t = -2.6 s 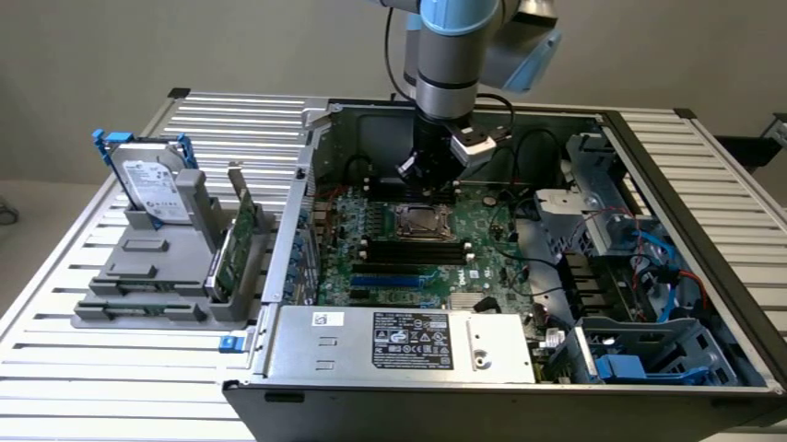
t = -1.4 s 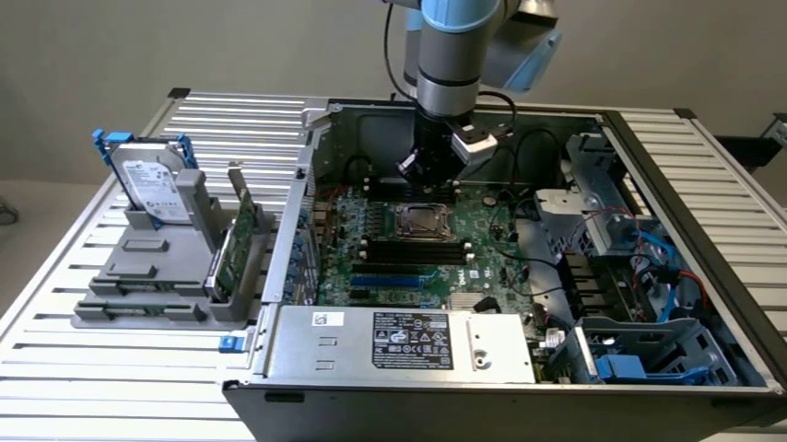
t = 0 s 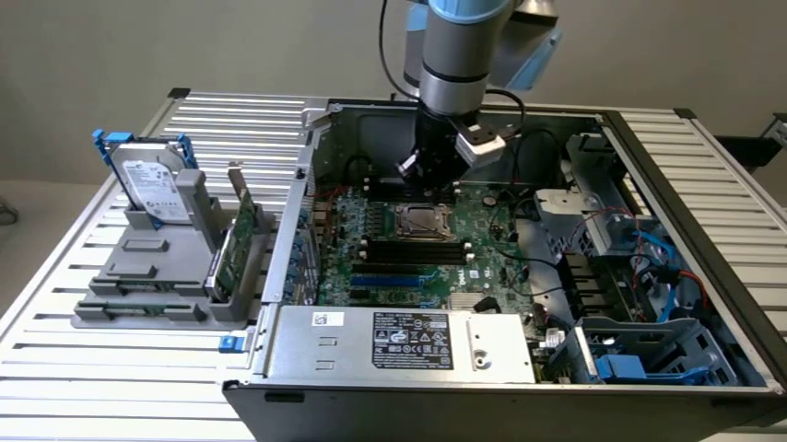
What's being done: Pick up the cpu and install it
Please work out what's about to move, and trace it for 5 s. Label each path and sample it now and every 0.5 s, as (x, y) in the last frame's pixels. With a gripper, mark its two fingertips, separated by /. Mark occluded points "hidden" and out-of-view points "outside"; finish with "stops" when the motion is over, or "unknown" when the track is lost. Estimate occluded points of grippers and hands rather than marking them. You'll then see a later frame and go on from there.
gripper: (432, 200)/(432, 200) (431, 206)/(432, 206) (429, 210)/(429, 209) (427, 212)/(427, 212) (427, 211)/(427, 211) (419, 213)/(419, 213) (411, 215)/(411, 215) (409, 217)/(409, 217) (407, 217)/(407, 217) stops

